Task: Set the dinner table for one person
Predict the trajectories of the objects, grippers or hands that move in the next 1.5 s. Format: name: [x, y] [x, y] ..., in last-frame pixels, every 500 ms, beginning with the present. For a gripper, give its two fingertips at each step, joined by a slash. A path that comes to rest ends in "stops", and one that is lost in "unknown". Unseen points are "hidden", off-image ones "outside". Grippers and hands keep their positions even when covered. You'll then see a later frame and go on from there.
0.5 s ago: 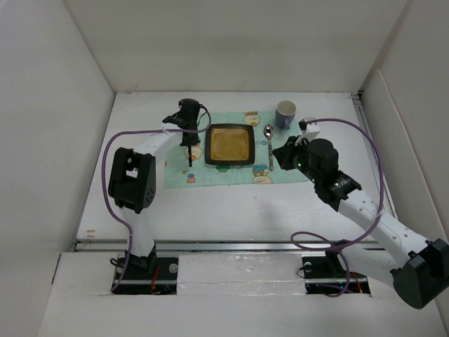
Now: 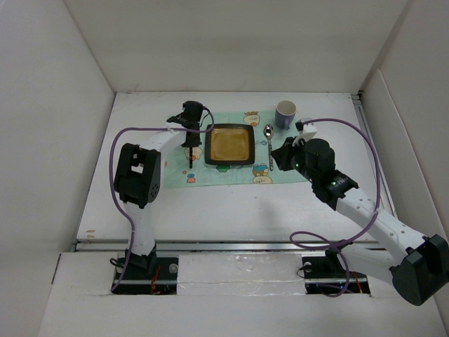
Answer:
robot's left gripper: [190, 145]/[193, 145] [189, 147]/[193, 147] [183, 142]/[197, 142] [147, 122]/[172, 118]
robot's right gripper: [271, 152]/[271, 152] [270, 153]/[270, 153] [270, 153]/[270, 153] [291, 151]/[297, 150]

